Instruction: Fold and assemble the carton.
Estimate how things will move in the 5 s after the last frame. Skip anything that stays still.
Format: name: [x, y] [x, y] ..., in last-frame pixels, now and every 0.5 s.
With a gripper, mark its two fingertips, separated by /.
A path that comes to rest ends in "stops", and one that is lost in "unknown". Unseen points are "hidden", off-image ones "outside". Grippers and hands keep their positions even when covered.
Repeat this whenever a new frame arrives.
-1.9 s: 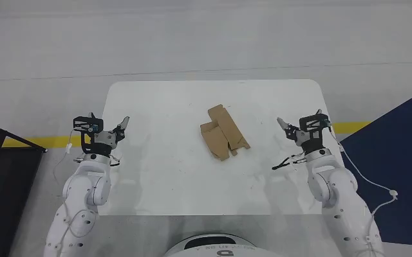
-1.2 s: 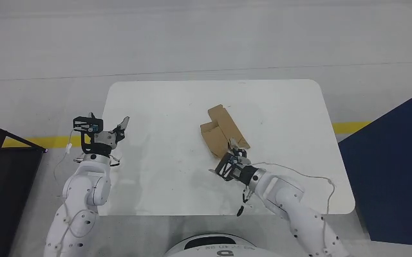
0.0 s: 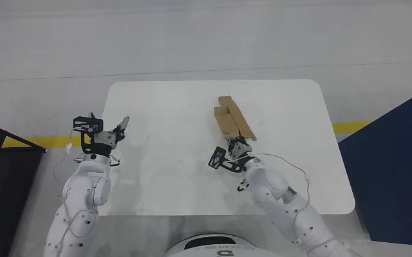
brown cardboard carton: [234, 120] [242, 107] [223, 96] [212, 97] [200, 97] [188, 98] [187, 102] [185, 106] [178, 102] [177, 92] [177, 84]
robot's left gripper: [91, 115]/[134, 120] [91, 115]/[133, 120] [91, 115]/[134, 120] [93, 114]/[135, 121] [153, 116]/[171, 131] [163, 125]/[163, 118] [167, 124]/[146, 110] [181, 122]/[170, 111] [176, 112]/[174, 110] [171, 100]/[168, 98] [173, 96]/[166, 92]
robot's right gripper: [227, 134]/[227, 133] [239, 121]/[239, 120] [219, 122]/[219, 122] [217, 124]/[217, 124] [194, 127]/[194, 127] [192, 127]/[192, 127] [194, 131]/[193, 131] [189, 134]/[189, 134] [193, 131]/[187, 129] [254, 125]/[260, 107] [253, 125]/[260, 107]

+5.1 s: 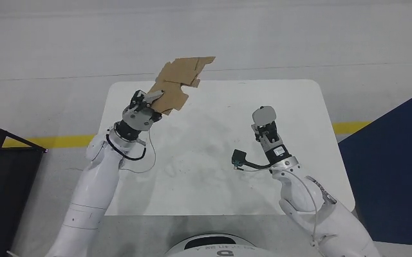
brown cardboard carton: [177, 82] [171, 71] [173, 72] [191, 94] [195, 98] [189, 87] [190, 90] [199, 108] [204, 117] [215, 139] [220, 161]
robot's left gripper: [168, 92]/[160, 87] [157, 82]/[154, 79] [161, 83]/[160, 80] [185, 109]/[187, 109] [182, 108]/[184, 108] [168, 96]/[168, 95] [187, 109]/[182, 102] [190, 107]/[185, 101] [198, 126]/[200, 124] [207, 144]/[209, 143] [210, 164]/[211, 167]
robot's right gripper: [253, 125]/[260, 107] [253, 125]/[260, 107] [253, 125]/[260, 107] [253, 125]/[260, 107] [253, 125]/[260, 107] [251, 119]/[279, 98] [258, 113]/[307, 93] [260, 110]/[313, 91] [280, 104]/[303, 95] [268, 109]/[270, 103] [248, 122]/[240, 121]

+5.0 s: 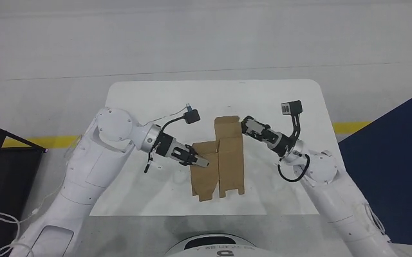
brown cardboard carton: [220, 161] [217, 163] [221, 150] [236, 121] [252, 101] [254, 91] [250, 87] [248, 86] [246, 87] [243, 90] [239, 93]
robot's left gripper: [210, 164]/[211, 167] [206, 167]/[207, 169] [203, 166]/[205, 168] [183, 139]/[187, 134] [186, 140]/[188, 128] [187, 132]/[177, 112] [213, 132]/[211, 116] [227, 123]/[229, 111] [230, 115]/[231, 114] [223, 114]/[225, 112] [222, 119]/[224, 118]
robot's right gripper: [248, 122]/[240, 121] [236, 123]/[231, 124] [235, 122]/[234, 122] [276, 87]/[276, 87] [291, 81]/[291, 81] [293, 81]/[293, 81] [287, 86]/[286, 87] [284, 89]/[284, 89] [285, 89]/[285, 89] [281, 91]/[281, 91] [276, 93]/[276, 93]

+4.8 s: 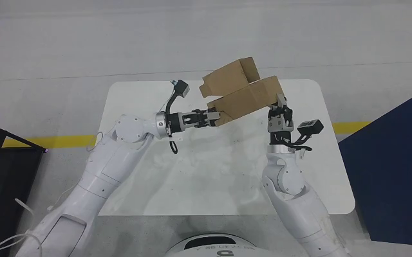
brown cardboard carton: [241, 91] [238, 96] [236, 96] [233, 97] [229, 107] [229, 115] [229, 120] [227, 125] [228, 132] [229, 132] [247, 104]
robot's left gripper: [221, 115]/[223, 114] [221, 120]/[224, 117] [224, 119]/[224, 119] [219, 121]/[220, 121] [212, 131]/[211, 132] [207, 136]/[205, 135] [209, 141]/[207, 140] [210, 145]/[208, 144] [209, 150]/[208, 150] [210, 153]/[209, 153] [196, 140]/[190, 137]
robot's right gripper: [279, 92]/[278, 93] [273, 94]/[273, 95] [274, 97]/[273, 97] [285, 91]/[270, 98] [334, 80]/[302, 86] [296, 82]/[265, 87] [270, 93]/[246, 98] [265, 101]/[241, 110] [247, 115]/[237, 119] [235, 121]/[233, 123] [262, 84]/[262, 84]

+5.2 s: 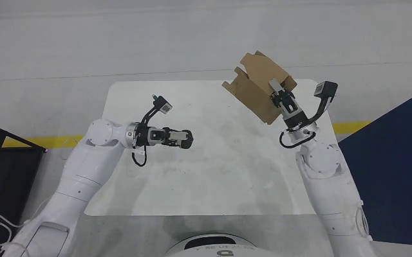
brown cardboard carton: [260, 87] [244, 91] [233, 99] [233, 99] [239, 96] [240, 96] [245, 96] [254, 95] [255, 97] [248, 104] [252, 107]
robot's left gripper: [193, 140]/[183, 136] [206, 132]/[207, 126] [204, 122]/[215, 115] [195, 112]/[211, 103] [200, 118]/[215, 111] [208, 114]/[230, 108] [207, 108]/[231, 101] [210, 109]/[232, 101] [220, 122]/[237, 116] [217, 113]/[244, 109] [215, 114]/[241, 106]
robot's right gripper: [270, 78]/[270, 79] [256, 84]/[255, 84] [243, 94]/[243, 94] [236, 102]/[236, 102] [254, 85]/[254, 85] [248, 90]/[248, 90] [243, 102]/[242, 102] [247, 104]/[246, 105] [277, 86]/[277, 86] [263, 96]/[263, 96] [272, 93]/[272, 94]

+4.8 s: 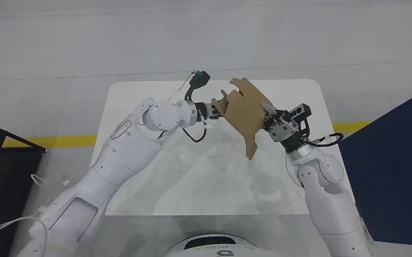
brown cardboard carton: [245, 112] [261, 98] [252, 103] [250, 106] [248, 110] [243, 112] [245, 112] [246, 111] [248, 109] [246, 112] [259, 109]
robot's left gripper: [217, 111]/[243, 105] [227, 123]/[244, 116] [225, 112]/[236, 102] [223, 104]/[229, 94] [229, 102]/[230, 99] [220, 104]/[221, 103] [218, 105]/[219, 103] [221, 129]/[226, 128] [222, 118]/[238, 113] [210, 115]/[218, 105] [187, 118]/[189, 106]
robot's right gripper: [259, 102]/[259, 102] [276, 89]/[276, 89] [266, 93]/[266, 94] [263, 95]/[263, 95] [263, 96]/[255, 101] [261, 97]/[252, 104] [249, 105]/[249, 105] [259, 92]/[259, 92] [249, 100]/[249, 100] [253, 99]/[253, 99] [274, 93]/[273, 93]

